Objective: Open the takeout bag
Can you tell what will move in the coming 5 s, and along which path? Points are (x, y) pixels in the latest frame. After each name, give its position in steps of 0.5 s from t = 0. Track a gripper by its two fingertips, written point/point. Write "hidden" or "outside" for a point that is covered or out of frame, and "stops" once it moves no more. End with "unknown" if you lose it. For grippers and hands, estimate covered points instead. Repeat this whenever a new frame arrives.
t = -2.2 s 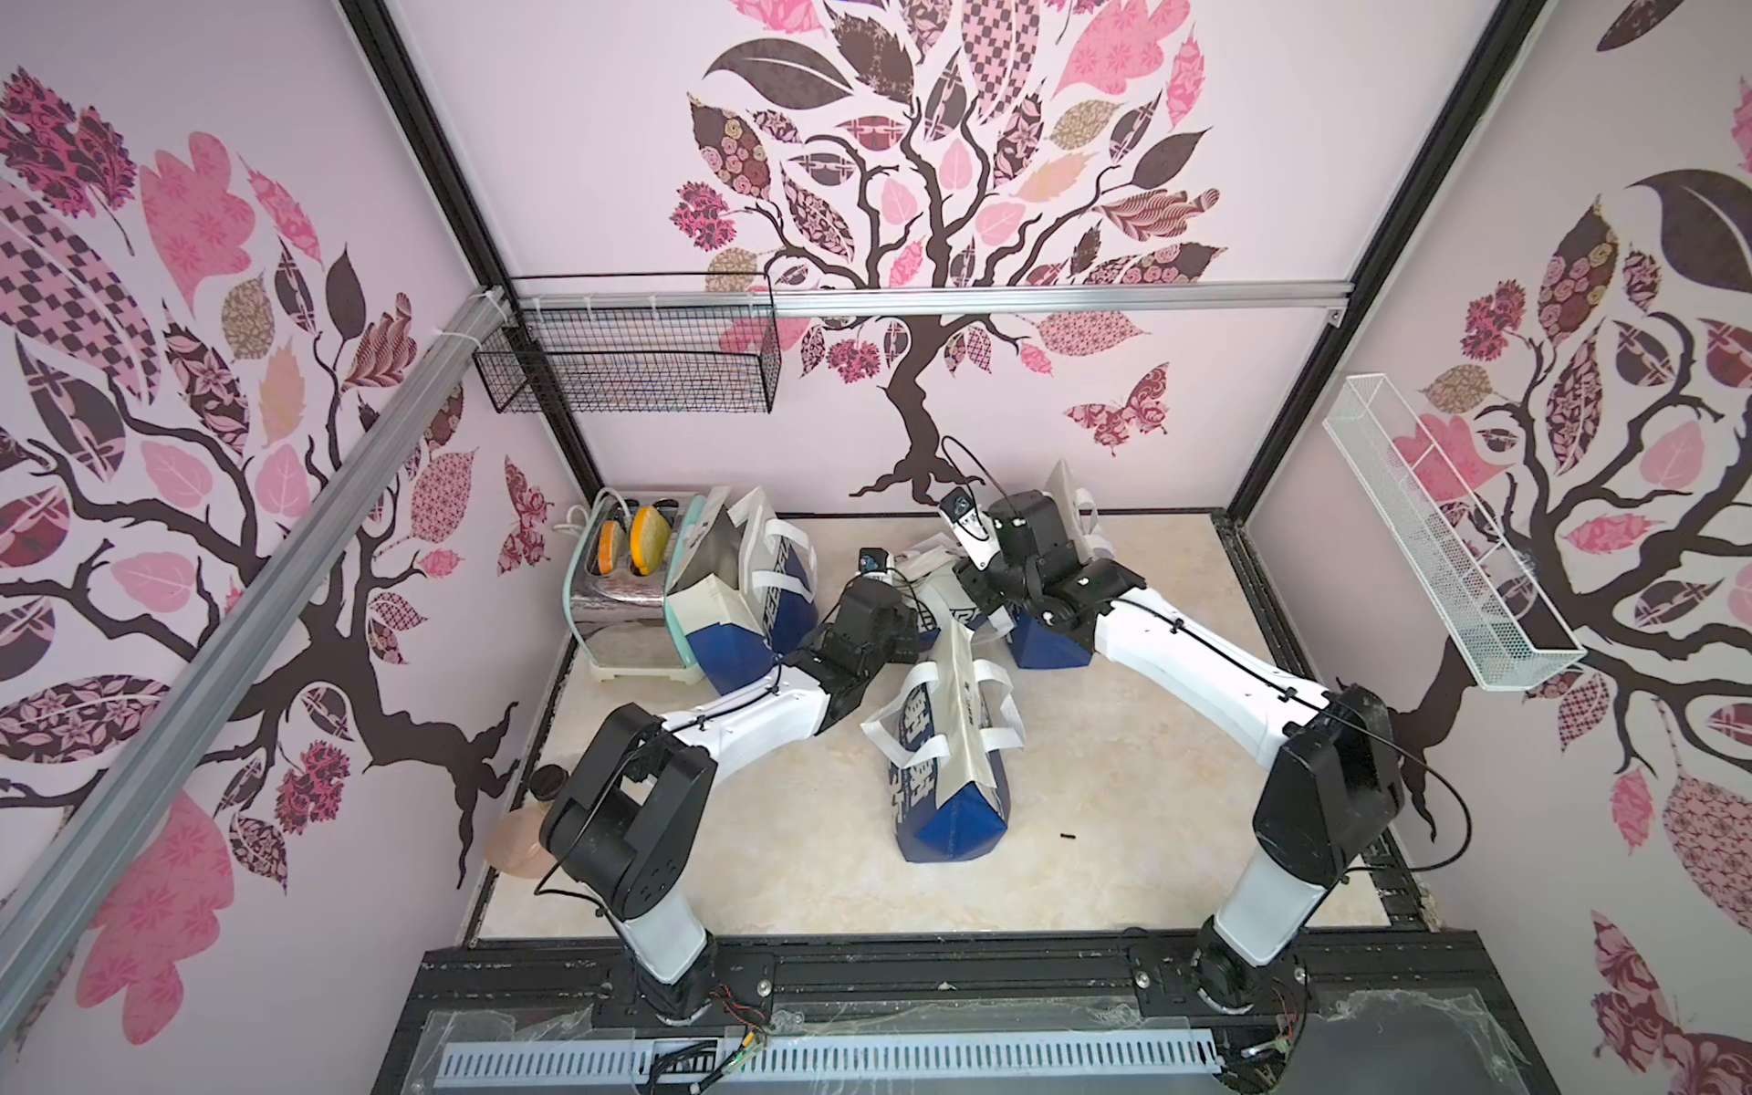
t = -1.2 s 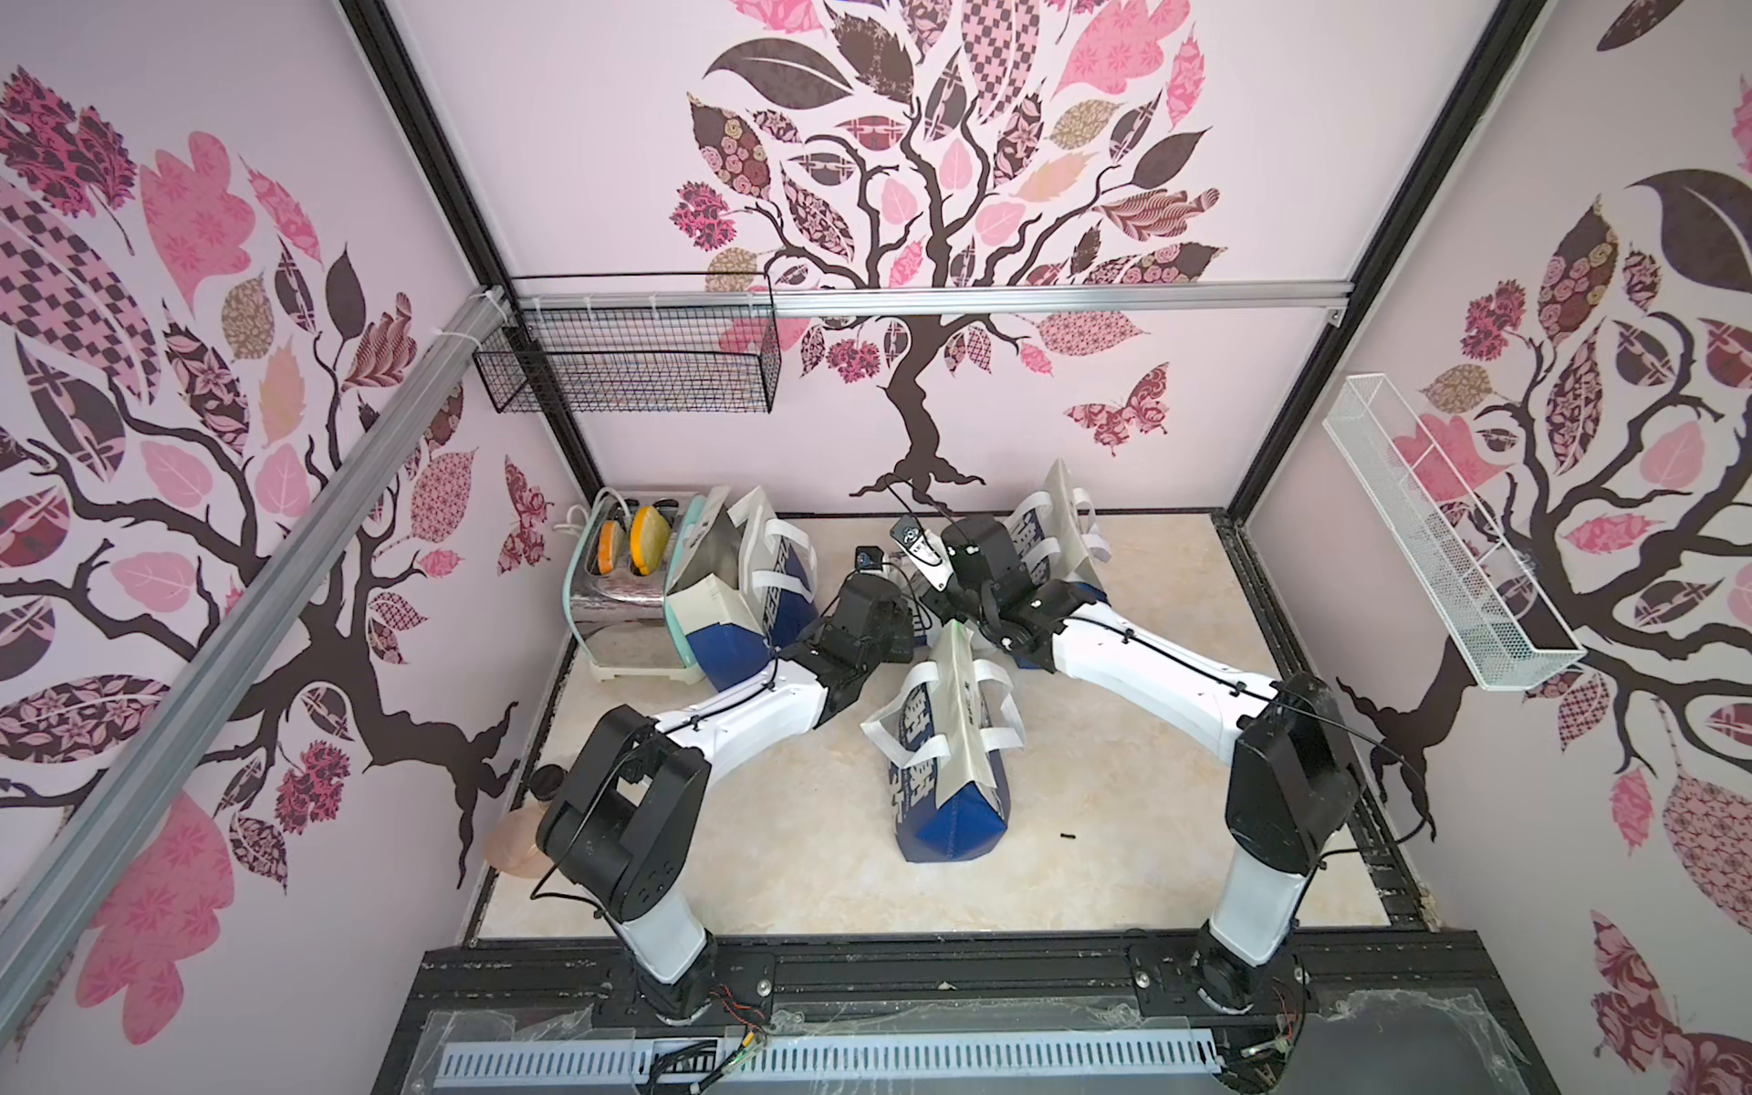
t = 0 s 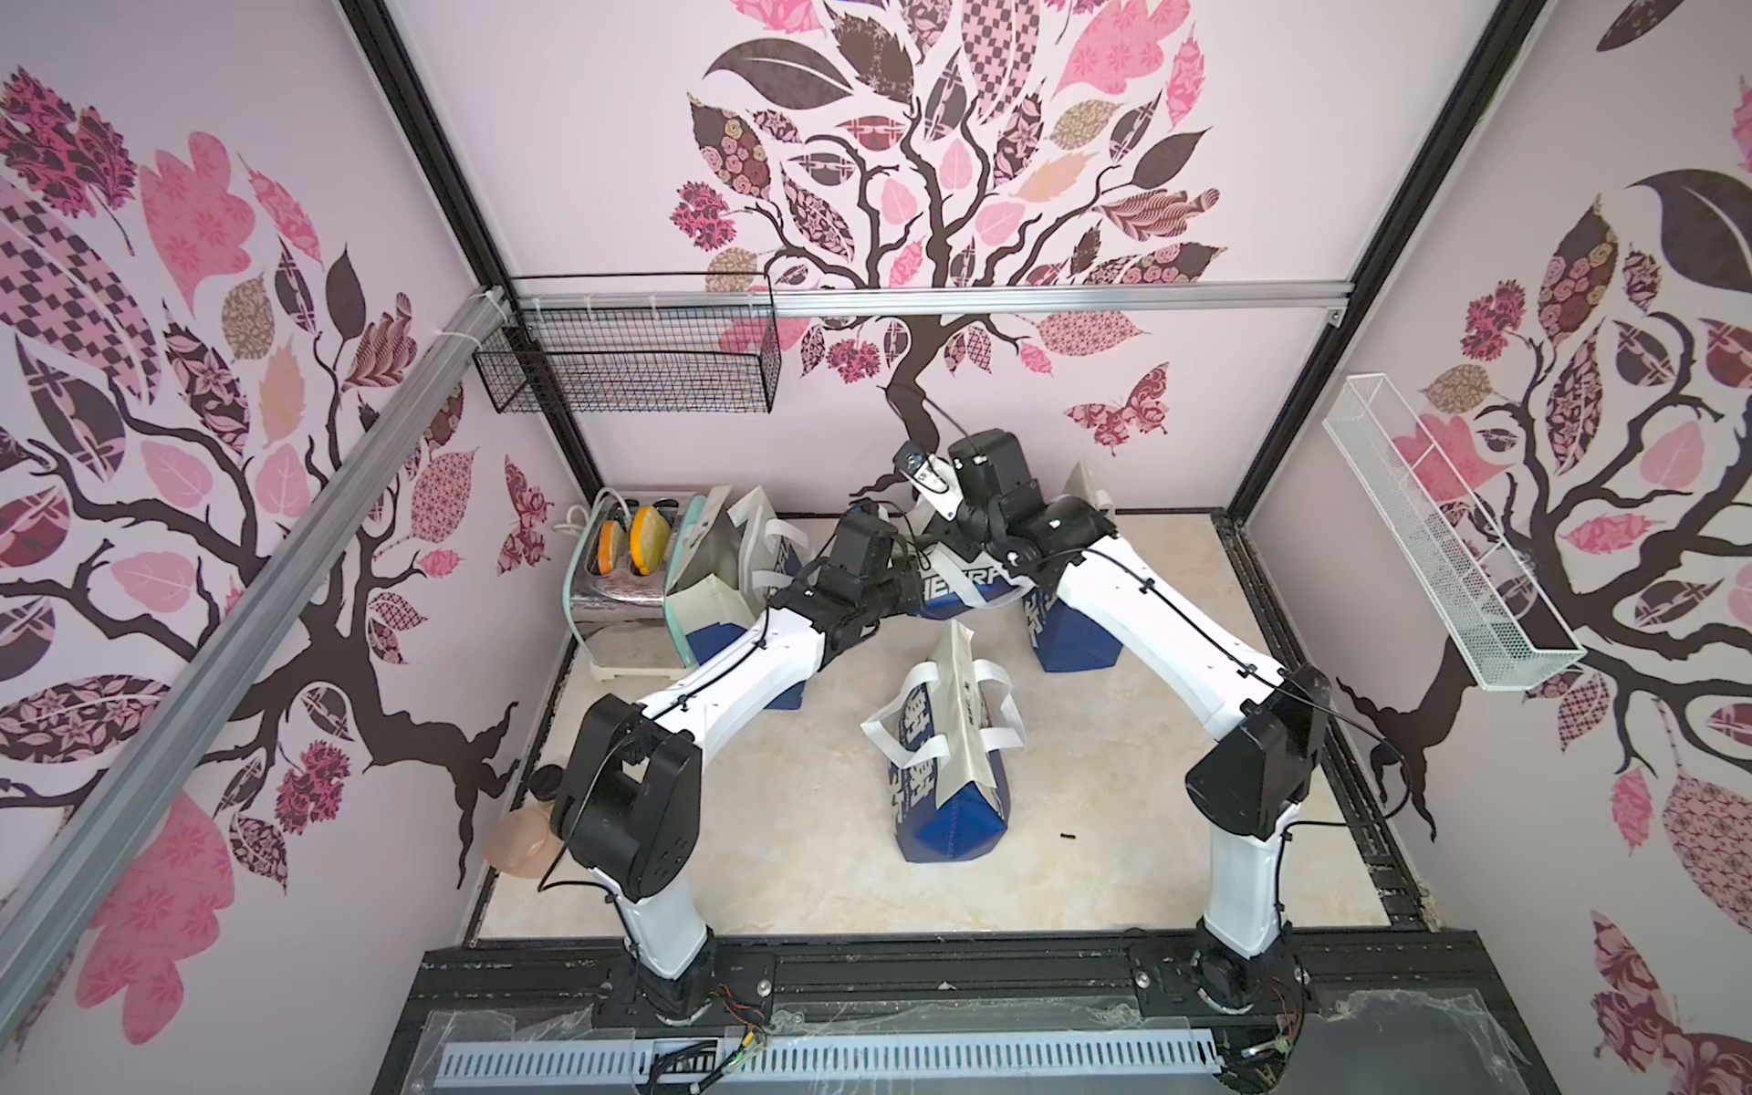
blue and white takeout bag: (955, 567) (965, 563) (942, 577) (922, 596) (920, 592) (920, 596) (917, 600) (911, 604) (901, 609) stops
robot's left gripper: (907, 579)/(908, 579) (911, 580)/(912, 580) (893, 585)/(893, 585) (880, 595)/(880, 595) (879, 594)/(880, 593) (877, 597)/(877, 597) (876, 599)/(876, 599) (873, 600)/(874, 600) (872, 604)/(872, 604) (864, 608)/(865, 608) (856, 600)/(856, 600)
robot's right gripper: (956, 494)/(957, 493) (976, 508)/(977, 508) (948, 531)/(949, 531) (945, 521)/(968, 513) (916, 573)/(934, 553) (911, 534)/(928, 515) (906, 560)/(922, 538) (901, 544)/(916, 524) (903, 538)/(911, 527) (913, 527)/(913, 526) (926, 505)/(926, 504)

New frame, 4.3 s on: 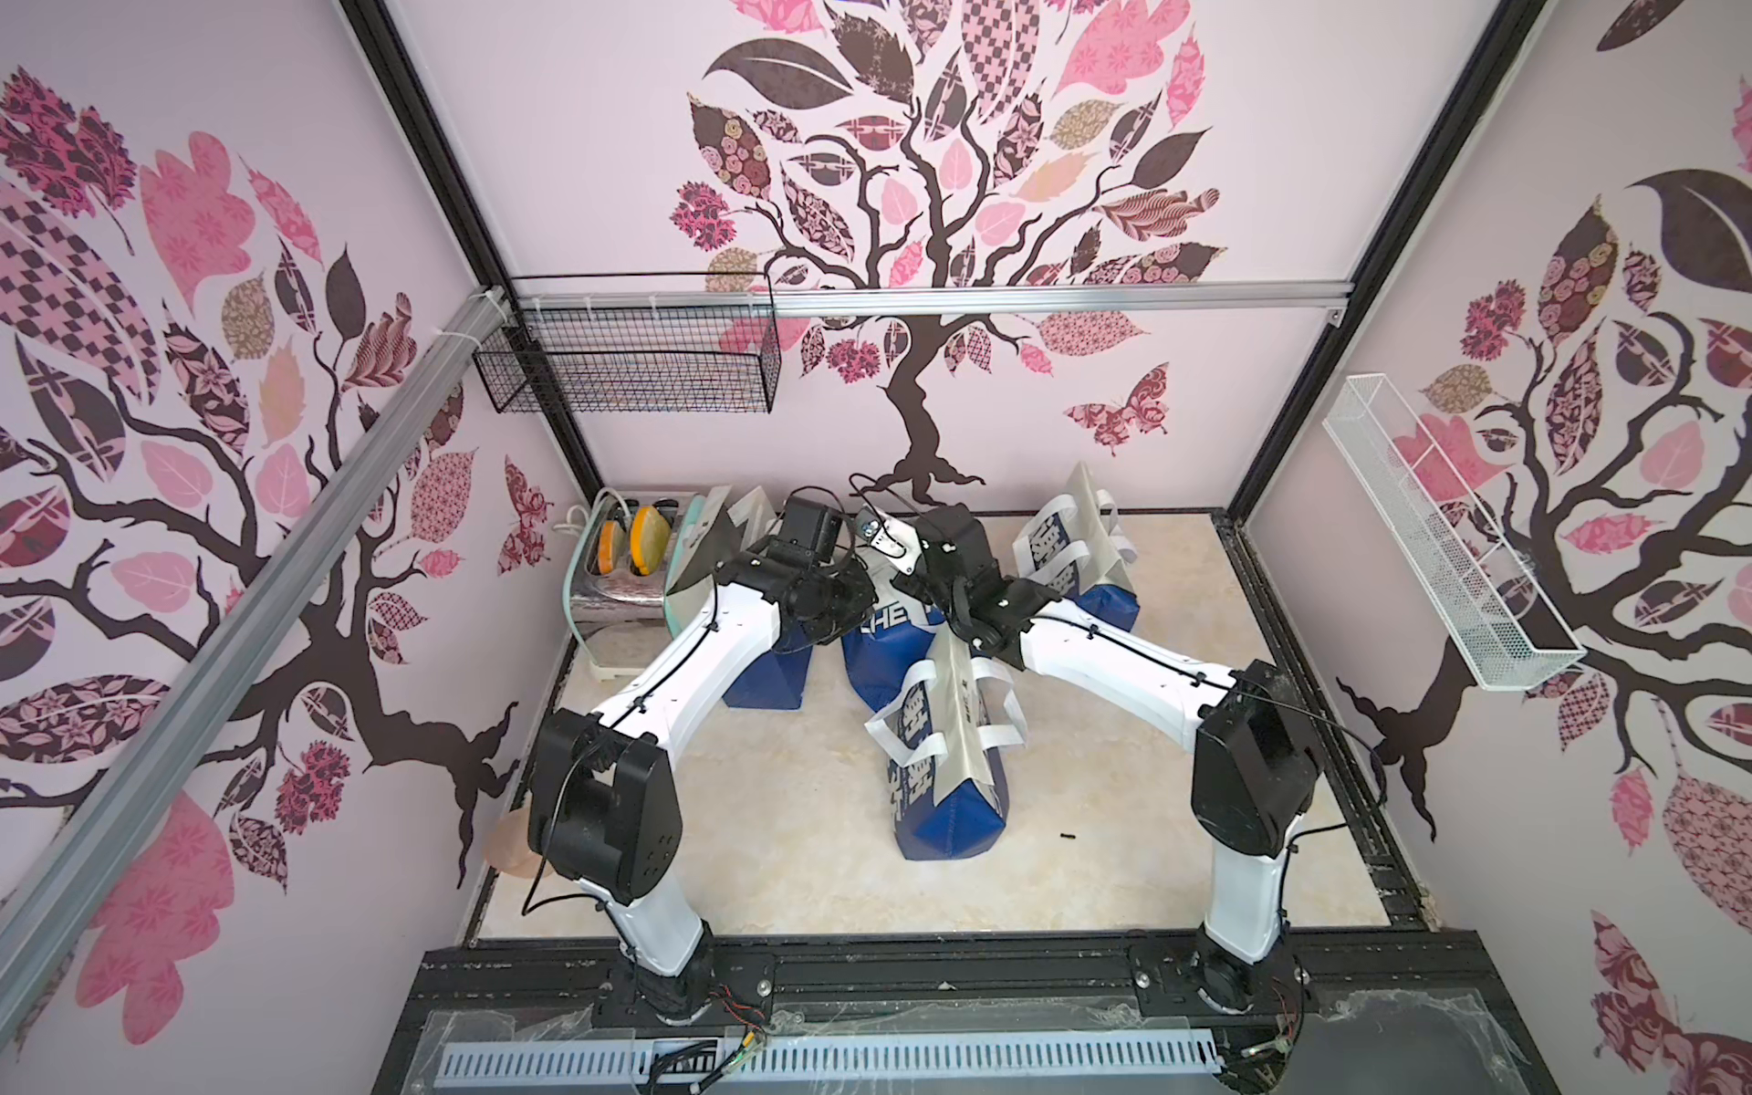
blue and white takeout bag: (895, 610) (890, 602) (894, 593) (900, 593) (905, 598) (902, 582) (908, 557) stops
robot's left gripper: (866, 607)/(867, 607) (858, 607)/(858, 607) (854, 599)/(855, 599) (858, 608)/(859, 608) (862, 646)/(862, 645) (859, 611)/(860, 611) (872, 577)/(886, 567) (856, 625)/(890, 610) (832, 666)/(871, 663) (807, 740)/(845, 741) (797, 758)/(836, 760)
robot's right gripper: (910, 528)/(911, 527) (922, 516)/(922, 515) (923, 503)/(923, 502) (943, 521)/(943, 520) (969, 498)/(986, 479) (1006, 515)/(1046, 498) (1055, 579)/(1097, 567) (1042, 596)/(1084, 582) (1005, 581)/(1048, 577) (938, 681)/(978, 687) (953, 703)/(978, 706)

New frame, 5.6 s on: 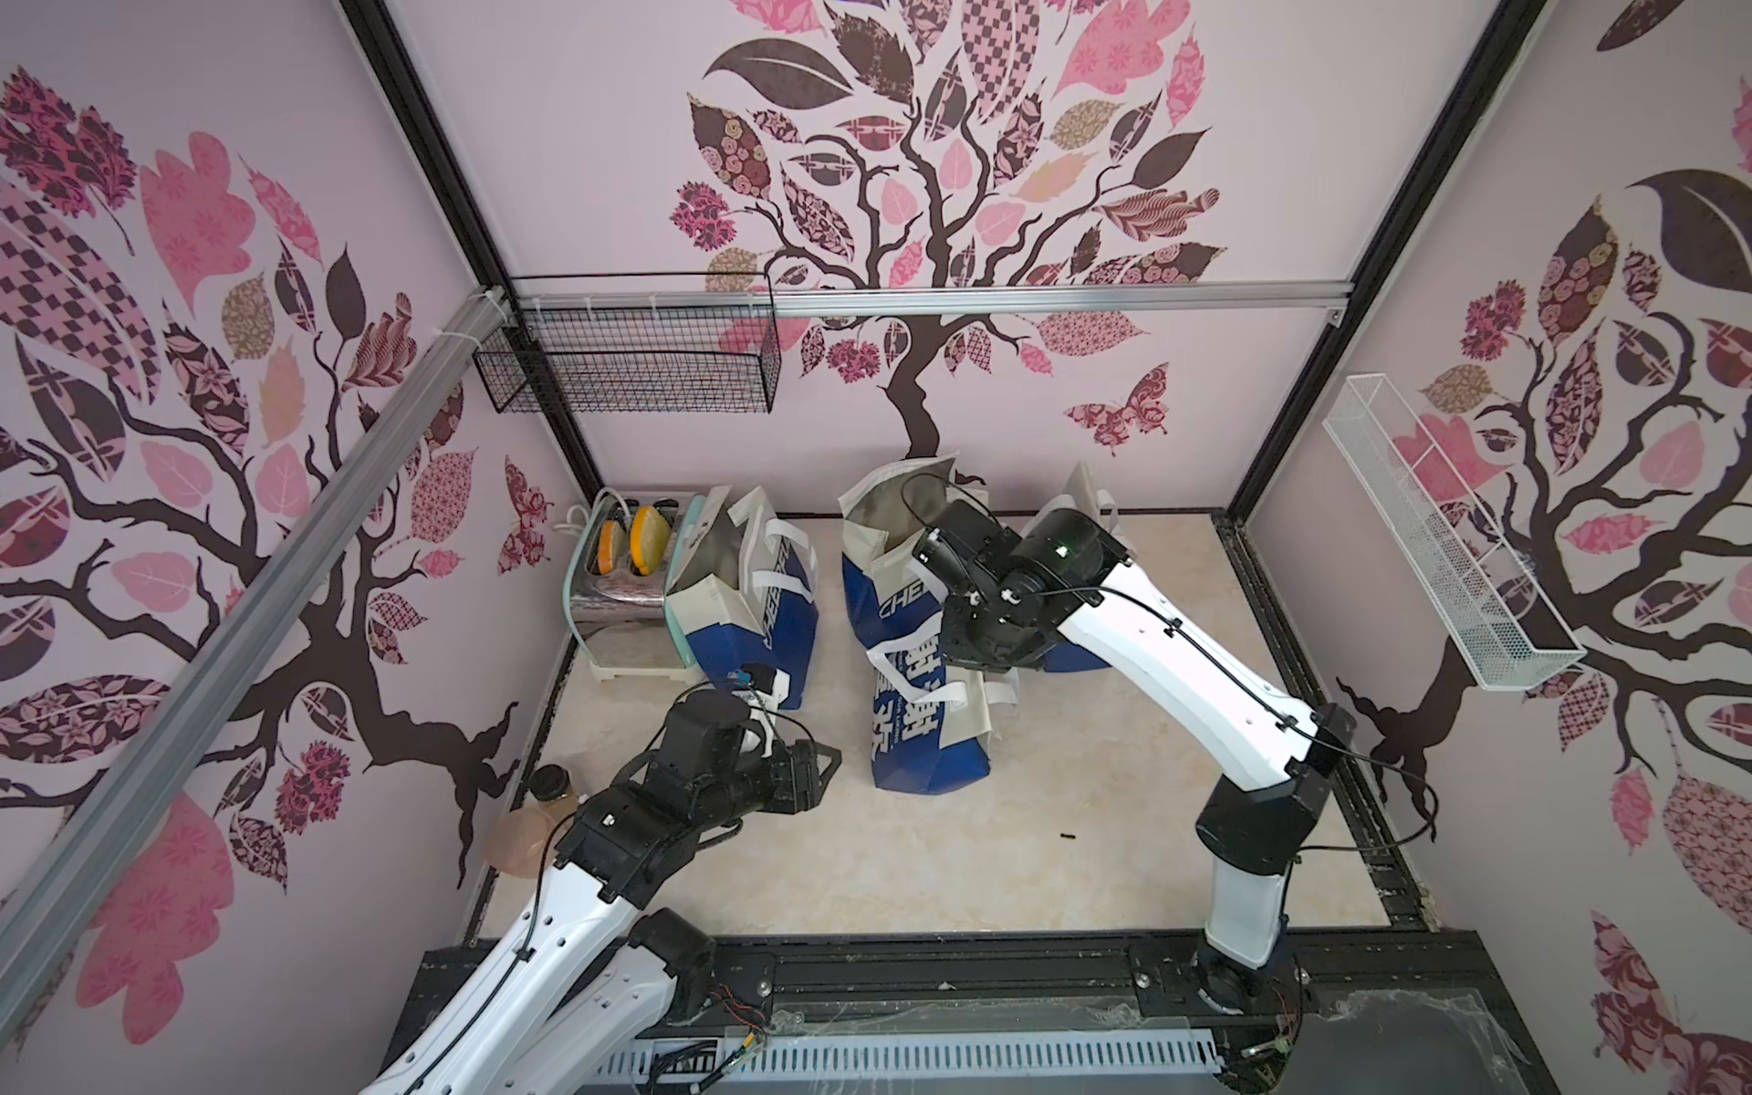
blue and white takeout bag: (933, 695) (951, 672) (971, 680) (948, 671) (945, 668) (945, 660) stops
robot's left gripper: (802, 755)/(840, 758) (822, 749)/(854, 761) (838, 730)/(870, 747) (843, 734)/(874, 757) (879, 749)/(911, 773) (891, 731)/(928, 747) (909, 717)/(946, 730) (921, 713)/(950, 722) (931, 708)/(953, 715) (938, 705)/(952, 709) (950, 700)/(953, 701)
robot's right gripper: (975, 655)/(976, 655) (989, 621)/(990, 621) (1034, 636)/(1035, 636) (975, 621)/(1009, 641) (950, 580)/(999, 610) (1000, 642)/(1044, 634) (980, 657)/(1021, 622) (948, 682)/(980, 648) (935, 685)/(967, 651) (926, 684)/(957, 651) (917, 667)/(945, 640)

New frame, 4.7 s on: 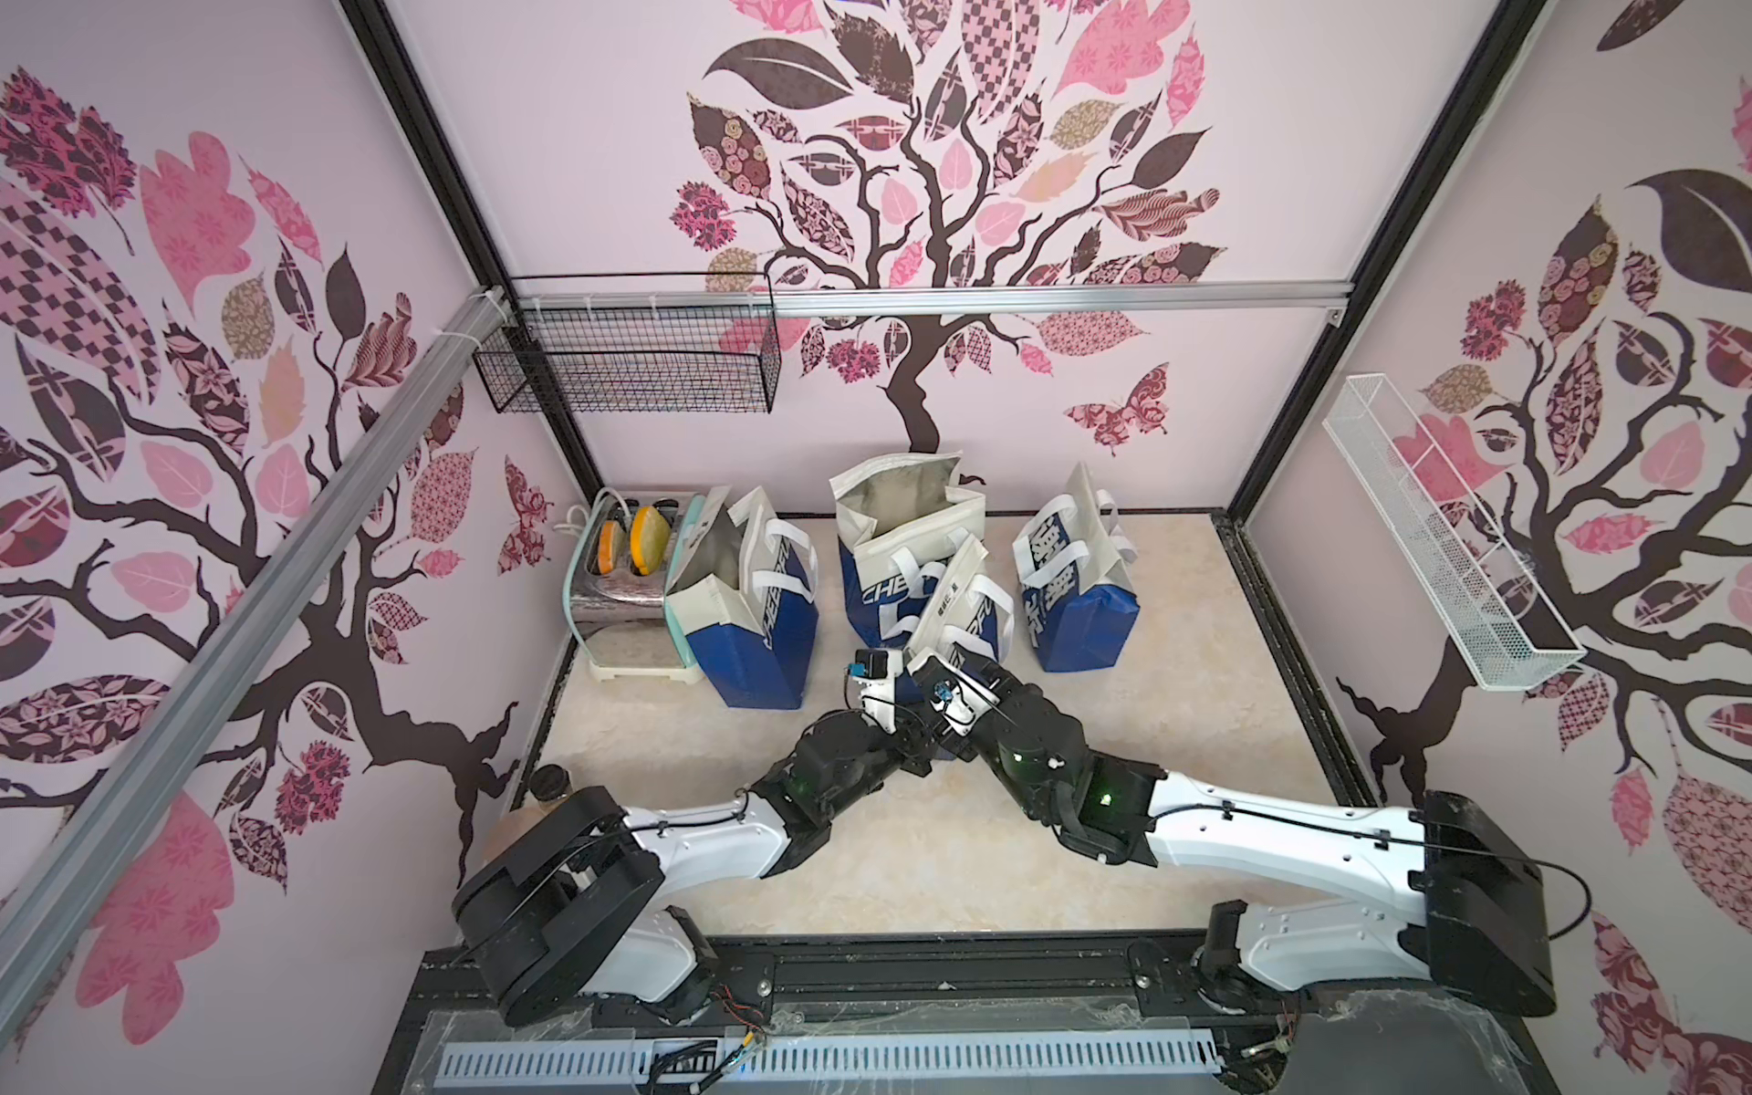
robot's right gripper: (924, 678)/(953, 647) (915, 657)/(939, 634) (920, 657)/(948, 633) (937, 674)/(973, 641) (922, 678)/(955, 645) (923, 665)/(955, 636) (933, 654)/(964, 628) (932, 632)/(957, 612) (921, 625)/(942, 605) (930, 619)/(930, 619) (939, 600)/(939, 599)

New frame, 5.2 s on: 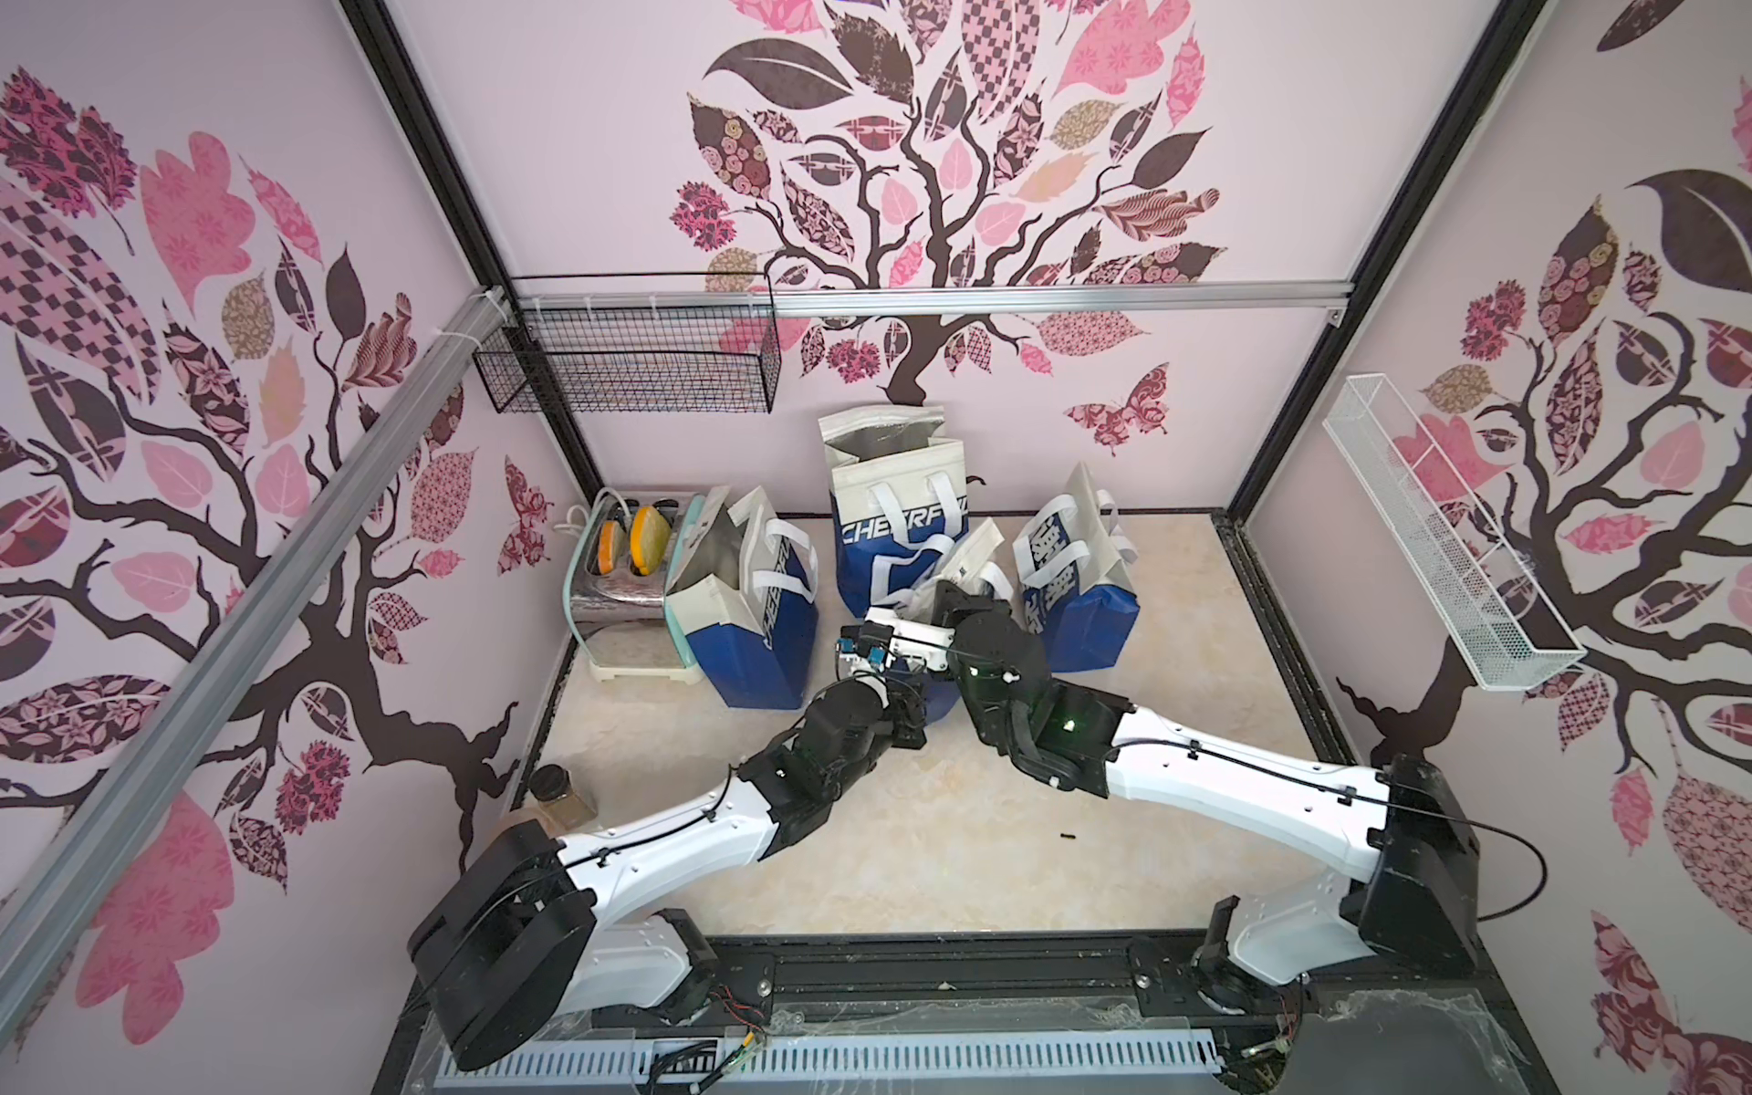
blue and white takeout bag: (947, 627) (947, 629) (955, 671) (942, 662) stops
robot's left gripper: (926, 682)/(926, 682) (924, 692)/(925, 692) (907, 726)/(908, 726) stops
robot's right gripper: (944, 582)/(945, 581) (961, 578)/(961, 577) (974, 598)/(993, 569) (1053, 576)/(1103, 564) (981, 663)/(1001, 692) (940, 628)/(946, 659) (940, 641)/(944, 669) (938, 633)/(938, 655) (935, 629)/(935, 639) (925, 620)/(925, 621) (966, 620)/(966, 621)

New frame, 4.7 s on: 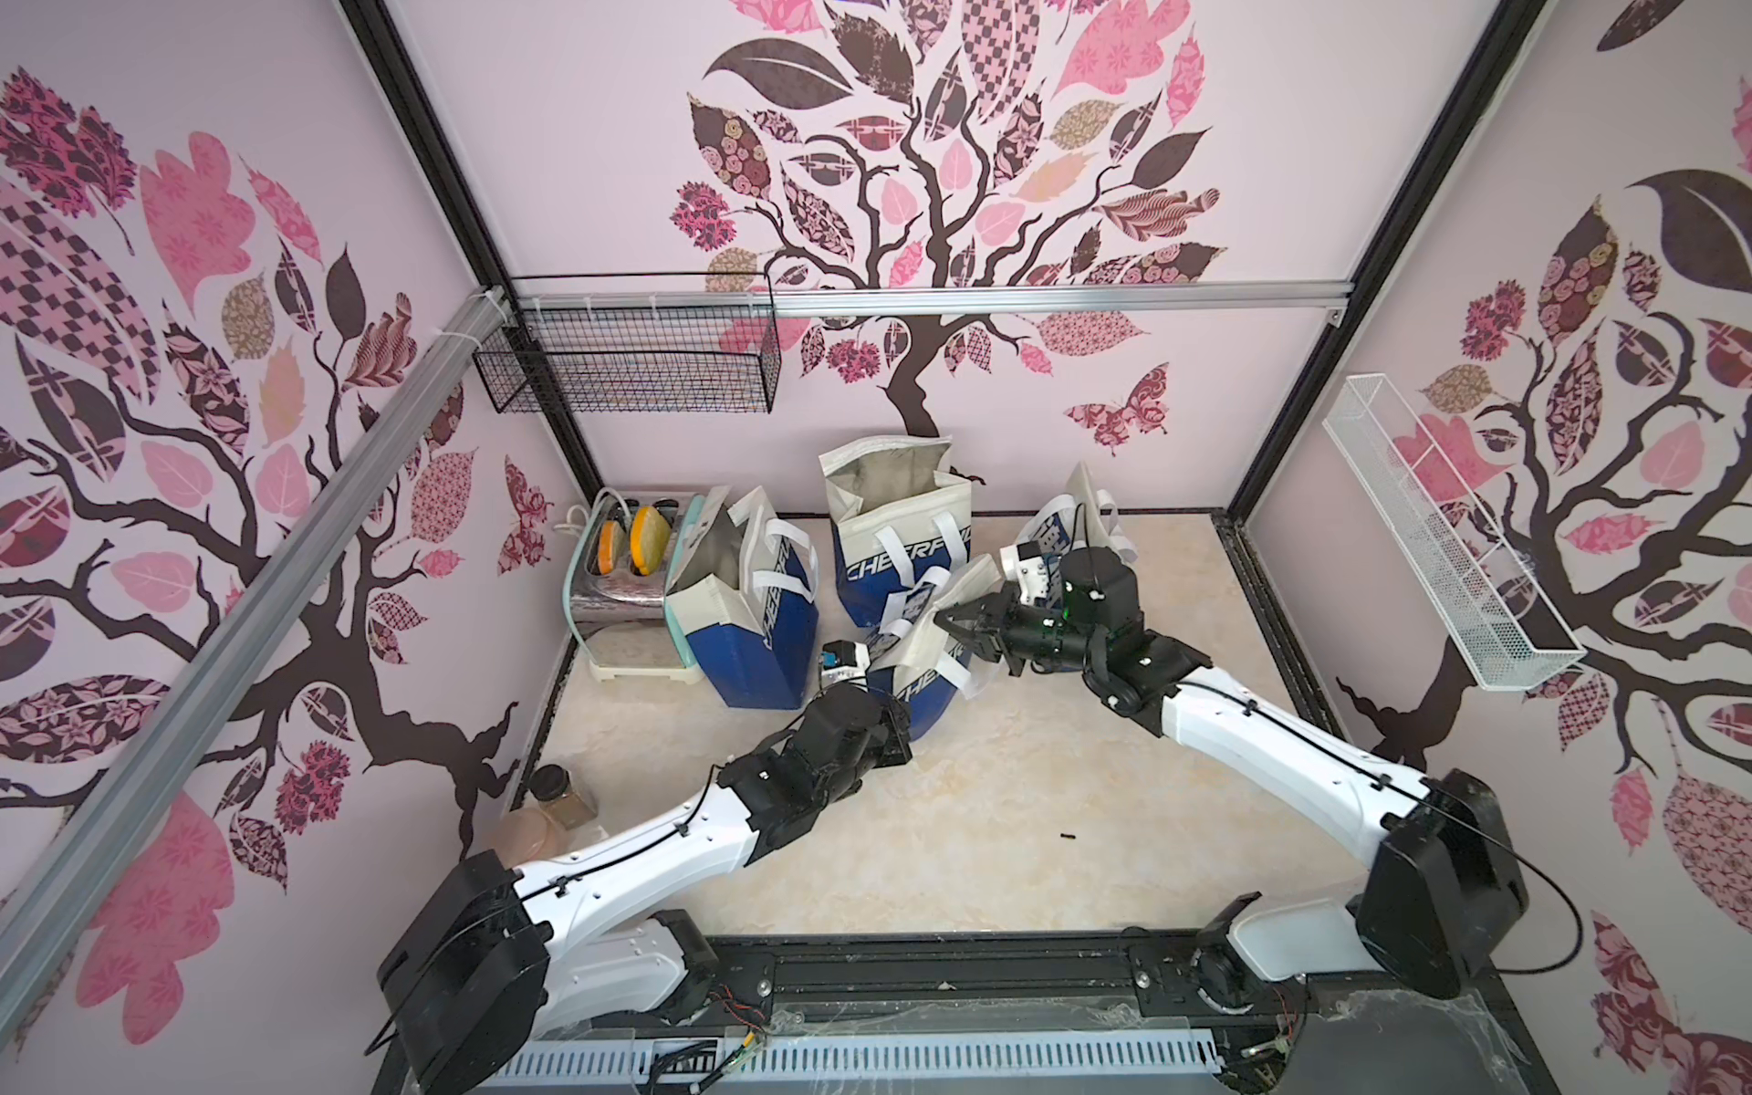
robot's right gripper: (938, 614)/(938, 615) (984, 608)/(985, 608) (974, 592)/(982, 592) (989, 590)/(1027, 589) (1001, 642)/(1032, 607) (961, 614)/(987, 577) (985, 607)/(1015, 571) (969, 630)/(992, 593) (948, 624)/(968, 589) (932, 596)/(946, 573) (942, 571)/(942, 570)

